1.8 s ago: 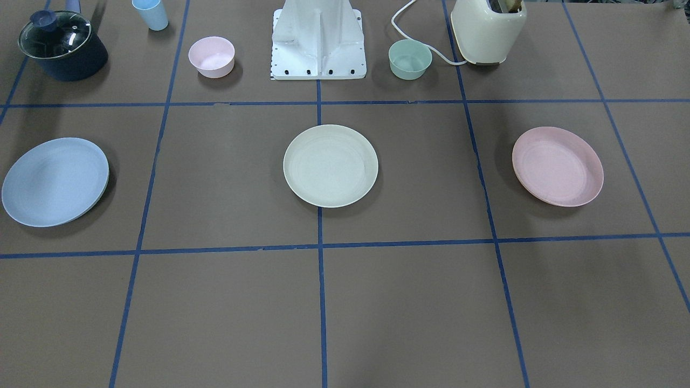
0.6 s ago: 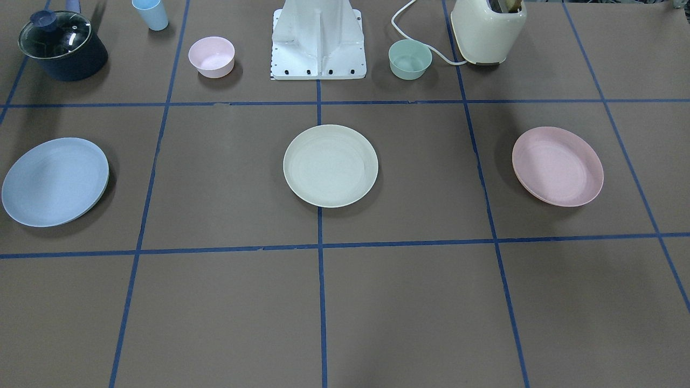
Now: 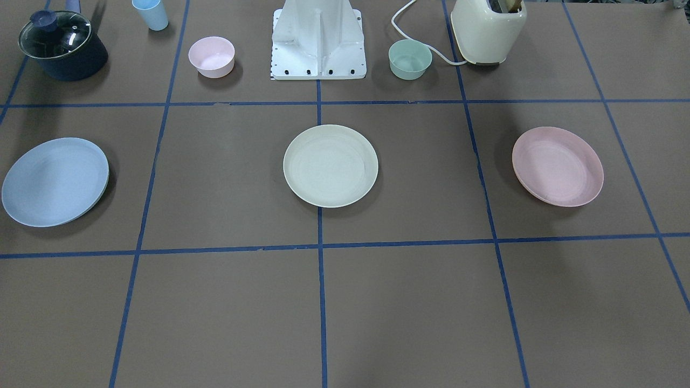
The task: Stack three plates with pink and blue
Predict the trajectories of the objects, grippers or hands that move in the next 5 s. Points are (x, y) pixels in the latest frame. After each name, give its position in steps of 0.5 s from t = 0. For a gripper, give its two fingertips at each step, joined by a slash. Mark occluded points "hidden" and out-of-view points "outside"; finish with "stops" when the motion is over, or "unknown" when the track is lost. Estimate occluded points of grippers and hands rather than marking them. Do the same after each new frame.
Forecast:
pink plate: (557, 166) (557, 166) (557, 166) (557, 166) (555, 165) (552, 165) (518, 168) (472, 169) (405, 168) (339, 167) (331, 166)
robot's left gripper: outside outside (659, 186)/(620, 173) (638, 192)/(603, 183) (608, 190)/(588, 184) (584, 180)/(583, 180) (573, 179)/(572, 178) (521, 186)/(519, 186) (419, 185)/(418, 184) (381, 176)/(380, 175) (380, 174)/(379, 173)

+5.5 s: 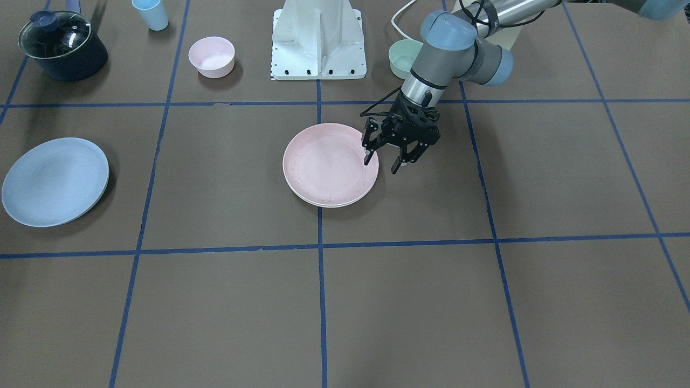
blue plate: (55, 182) (55, 182) (55, 182) (58, 181) (61, 180) (65, 178) (127, 171) (209, 163) (290, 154) (320, 156) (329, 162)
robot's left gripper: (392, 173)/(369, 165) (439, 183)/(403, 166) (463, 179)/(426, 161) (464, 178)/(427, 160) (464, 178)/(427, 160) (464, 178)/(427, 160) (464, 178)/(427, 160) (473, 180)/(435, 163) (534, 191)/(492, 173) (542, 191)/(499, 173) (540, 191)/(498, 173)
robot's right gripper: outside outside (18, 163)/outside (25, 172)/outside (26, 178)/(6, 180) (23, 184)/(20, 184) (53, 187)/(51, 188) (154, 188)/(153, 189) (250, 164)/(249, 165) (280, 156)/(279, 156) (286, 161)/(284, 161)

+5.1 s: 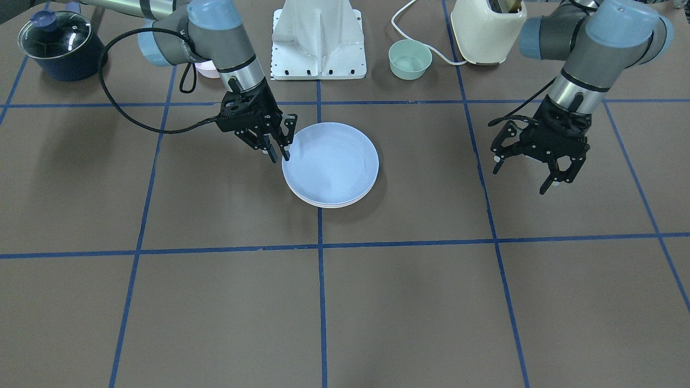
robot's left gripper: (539, 191)/(497, 173) (540, 191)/(498, 173) (566, 196)/(523, 181) (649, 199)/(603, 188) outside outside outside outside stops
robot's right gripper: (288, 162)/(282, 163) (289, 162)/(253, 165) (190, 183)/(143, 193) (11, 182)/outside outside outside outside stops

